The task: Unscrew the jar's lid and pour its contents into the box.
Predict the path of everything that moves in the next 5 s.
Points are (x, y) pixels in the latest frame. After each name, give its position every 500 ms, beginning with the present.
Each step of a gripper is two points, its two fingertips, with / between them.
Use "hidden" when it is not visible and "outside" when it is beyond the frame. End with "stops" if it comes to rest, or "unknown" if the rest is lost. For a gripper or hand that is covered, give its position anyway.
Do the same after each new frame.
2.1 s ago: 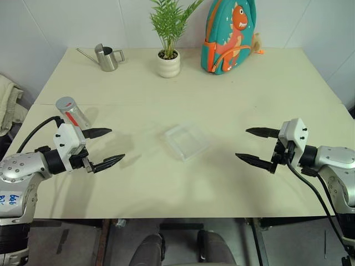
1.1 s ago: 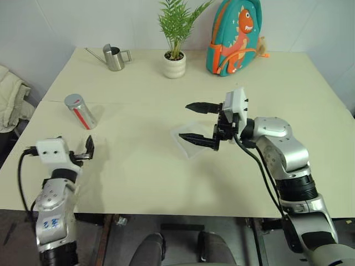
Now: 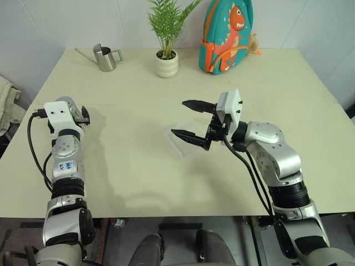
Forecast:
silver jar with red stripe: (73, 116) (100, 117) (135, 119) (164, 121) (166, 121) (165, 120) (164, 118) (163, 116) (172, 120) stops
grey lid with red arrow: (65, 103) (94, 103) (131, 103) (162, 103) (165, 103) (164, 101) (163, 98) (162, 95) (171, 100) (173, 97) (172, 95)
left gripper: (57, 108)/(83, 106) (94, 105)/(110, 109) (135, 103)/(147, 115) (169, 102)/(177, 119) (171, 103)/(180, 120) (170, 101)/(179, 119) (169, 100)/(178, 117) (167, 99)/(177, 115) (178, 104)/(187, 120) (179, 102)/(189, 118) (178, 100)/(189, 117)
right gripper: (181, 103)/(171, 130) (178, 98)/(165, 124) (172, 92)/(157, 115) (166, 88)/(150, 109) (160, 93)/(149, 109) (162, 90)/(152, 109) (165, 86)/(156, 110) (168, 81)/(159, 111) (158, 78)/(149, 108) (189, 76)/(180, 102) (191, 76)/(185, 101)

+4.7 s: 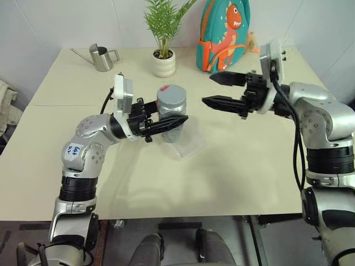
silver jar with red stripe: (172, 117) (172, 117) (173, 117) (172, 117) (171, 120) (169, 123) (168, 126) (163, 122) (157, 116) (150, 112) (157, 109)
grey lid with red arrow: (171, 95) (172, 94) (173, 95) (172, 96) (177, 85) (183, 71) (190, 57) (213, 87) (237, 121) (256, 149) (258, 149)
left gripper: (178, 100)/(189, 117) (178, 100)/(189, 117) (179, 101)/(190, 117) (178, 101)/(189, 118) (177, 105)/(187, 121) (176, 109)/(186, 125) (175, 113)/(185, 129) (170, 109)/(181, 124) (164, 103)/(175, 118) (158, 99)/(168, 112) (163, 104)/(169, 103)
right gripper: (209, 77)/(201, 100) (179, 76)/(174, 102) (161, 76)/(152, 104) (167, 82)/(161, 110) (172, 73)/(167, 97) (175, 61)/(170, 79) (178, 49)/(172, 62) (207, 74)/(198, 86) (239, 102)/(223, 113) (262, 112)/(242, 126) (246, 123)/(230, 140)

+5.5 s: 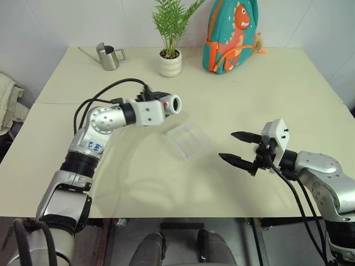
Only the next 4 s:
silver jar with red stripe: (164, 105) (183, 97) (188, 98) (163, 97) (91, 99) (70, 124) (69, 129) (68, 132) (67, 133)
left gripper: (168, 109)/(171, 94) (194, 102)/(199, 95) (201, 106)/(205, 102) (169, 104)/(174, 86) (81, 90)/(101, 90) (60, 115)/(79, 113) (60, 120)/(85, 121) (60, 130)/(89, 133) (60, 145)/(85, 152)
right gripper: (231, 134)/(219, 154) (230, 133)/(216, 151) (228, 132)/(213, 149) (228, 133)/(213, 150) (227, 135)/(214, 152) (226, 133)/(212, 151) (225, 133)/(211, 151) (224, 134)/(210, 151) (222, 134)/(209, 152)

